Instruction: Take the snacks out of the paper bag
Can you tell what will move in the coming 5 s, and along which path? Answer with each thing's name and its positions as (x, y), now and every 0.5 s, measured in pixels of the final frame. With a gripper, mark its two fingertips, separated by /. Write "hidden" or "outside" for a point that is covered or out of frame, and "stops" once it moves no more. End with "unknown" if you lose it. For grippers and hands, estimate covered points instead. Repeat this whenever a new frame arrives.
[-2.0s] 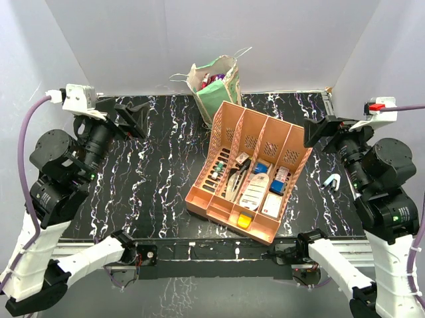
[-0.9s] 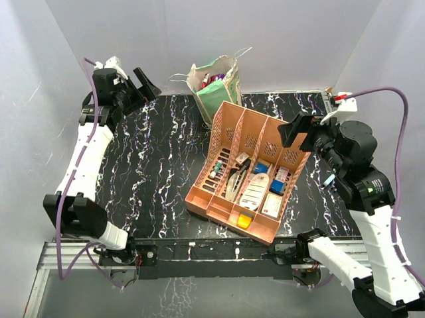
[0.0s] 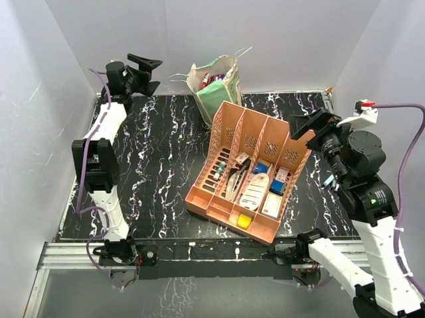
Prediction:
green paper bag: (216, 91) (216, 91) (216, 91) (216, 91) (216, 91) (216, 91) (216, 91) (215, 91) (203, 95) (185, 103) (172, 113)
purple Fox's candy packet: (218, 85) (218, 85) (218, 85) (218, 85) (218, 85) (218, 85) (218, 85) (217, 85) (204, 91) (184, 101) (171, 111)
robot's left gripper: (159, 82)/(161, 62) (167, 88)/(177, 72) (179, 87)/(186, 76) (180, 84)/(182, 81) (172, 76)/(172, 75) (166, 75)/(176, 67) (176, 82)/(183, 78) (182, 83)/(183, 82) (171, 86)/(171, 86) (155, 106)/(156, 105) (143, 115)/(144, 114)
robot's right gripper: (289, 115)/(312, 123) (270, 124)/(292, 128) (251, 145)/(270, 141) (240, 156)/(255, 149) (202, 189)/(219, 177) (193, 191)/(212, 179) (194, 188)/(213, 177) (193, 188)/(212, 177) (198, 185)/(217, 175) (192, 199)/(211, 189) (167, 214)/(187, 202)

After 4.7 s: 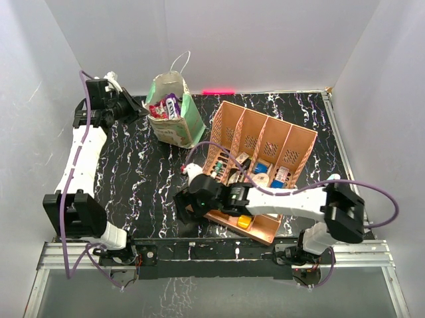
green paper bag: (174, 111) (170, 115) stops
orange desk organizer: (250, 171) (251, 171) (254, 171) (258, 170) (262, 170) (266, 169) (271, 168) (275, 167) (279, 166) (282, 167) (286, 167)
purple Fox's candy packet: (173, 109) (168, 113) stops
robot's left gripper: (147, 112)/(148, 111) (143, 116)/(144, 115) (144, 116)/(144, 115) (144, 117)/(145, 116) stops
robot's right gripper: (178, 216)/(196, 203) (170, 219)/(189, 207) (197, 198)/(219, 194) (214, 192)/(237, 187) (164, 209)/(187, 198) (164, 212)/(185, 200) (188, 202)/(210, 193) (190, 202)/(211, 193) (223, 193)/(245, 186) (235, 186)/(258, 180) (191, 198)/(212, 186)

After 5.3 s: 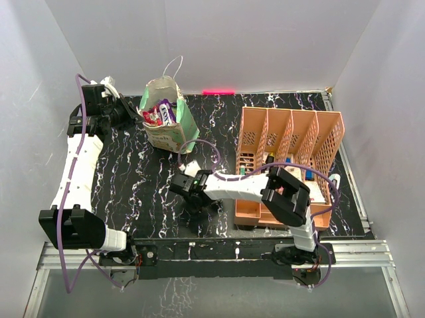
green paper bag: (168, 117) (168, 117) (167, 118) (166, 119) (165, 121) (165, 122) (174, 115) (194, 112) (190, 129) stops
purple Fox's candy packet: (167, 115) (167, 115) (165, 117) (164, 119) (164, 121) (164, 122) (171, 115) (192, 115) (187, 130) (185, 133) (186, 134)
yellow-green Fox's candy packet: hidden hidden hidden hidden hidden hidden hidden (195, 110) (185, 124) (185, 127) (186, 128)
robot's left gripper: (142, 119)/(143, 119) (143, 121)/(144, 120) (145, 127)/(146, 127) (147, 133)/(148, 132) (146, 140)/(146, 140) (144, 147)/(145, 147) (162, 144)/(162, 143) (176, 140)/(177, 139) (171, 165)/(174, 162) (159, 151)/(173, 149) (180, 121)/(189, 134)
robot's right gripper: (202, 204)/(222, 193) (222, 193)/(244, 185) (172, 116)/(196, 114) (157, 90)/(177, 89) (155, 77)/(169, 75) (160, 77)/(160, 77) (187, 68)/(188, 68) (195, 67)/(195, 67) (178, 96)/(178, 96) stops

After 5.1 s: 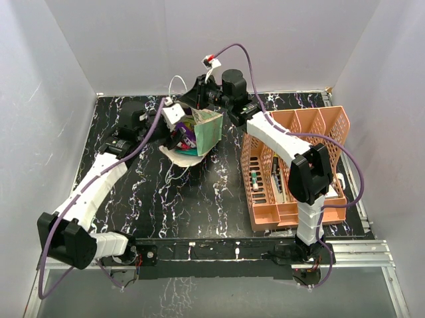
green paper bag: (190, 132) (190, 133) (190, 133) (190, 131) (191, 128) (191, 126) (191, 125) (192, 122) stops
purple Fox's candy packet: (186, 134) (187, 135) (188, 136) (187, 135) (182, 121) (169, 124) (179, 162) (206, 200) (216, 211) (213, 206) (212, 206)
robot's left gripper: (179, 121)/(187, 135) (178, 121)/(184, 136) (180, 123)/(184, 134) (182, 133)/(182, 134) (174, 112)/(174, 113) (148, 112)/(149, 112) (170, 159)/(171, 159) (208, 195)/(208, 195) (203, 203)/(204, 202) (196, 200)/(201, 198) (191, 193)/(206, 190)
robot's right gripper: (180, 98)/(180, 98) (183, 97)/(183, 97) (183, 97)/(183, 97) (183, 95)/(184, 95) (186, 91)/(186, 91) (187, 90)/(188, 90) (188, 91)/(189, 91) (191, 92)/(191, 91) (192, 93)/(192, 93) (191, 95)/(192, 95) (189, 97)/(190, 97)

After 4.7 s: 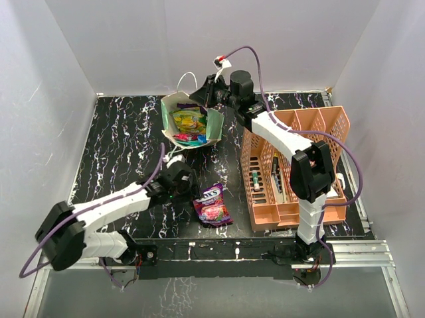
green paper bag: (191, 121) (191, 122) (191, 129) stops
yellow-green Fox's candy packet: (189, 121) (189, 122) (190, 127) (190, 129) (190, 129) (190, 130) (190, 130) (190, 131) (189, 132) (185, 139) (193, 172)
robot's left gripper: (188, 199)/(203, 195) (199, 194)/(217, 194) (179, 136)/(192, 134) (187, 131)/(195, 128) (184, 126)/(198, 137) (182, 110)/(192, 130) (188, 121)/(193, 135) (187, 118)/(192, 129) (184, 124)/(185, 125) (175, 118)/(176, 119) (182, 165)/(182, 166)
robot's right gripper: (190, 96)/(191, 96) (188, 99)/(189, 98) (186, 105)/(187, 104) (184, 105)/(184, 105) (184, 105)/(184, 105) (184, 105)/(184, 105) (185, 103)/(185, 103) stops

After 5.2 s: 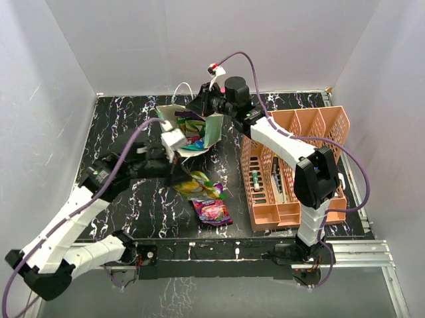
yellow-green Fox's candy packet: (198, 187) (209, 214) (209, 212) (210, 209) stops
robot's left gripper: (193, 178)/(193, 178) (212, 207)/(212, 208) (212, 200)/(213, 201) (212, 190)/(212, 191) (211, 192)/(211, 193) (207, 186)/(213, 195) (177, 156)/(196, 169) (180, 132)/(193, 135) (182, 135)/(192, 128) (183, 135)/(190, 123) (187, 133)/(192, 121)

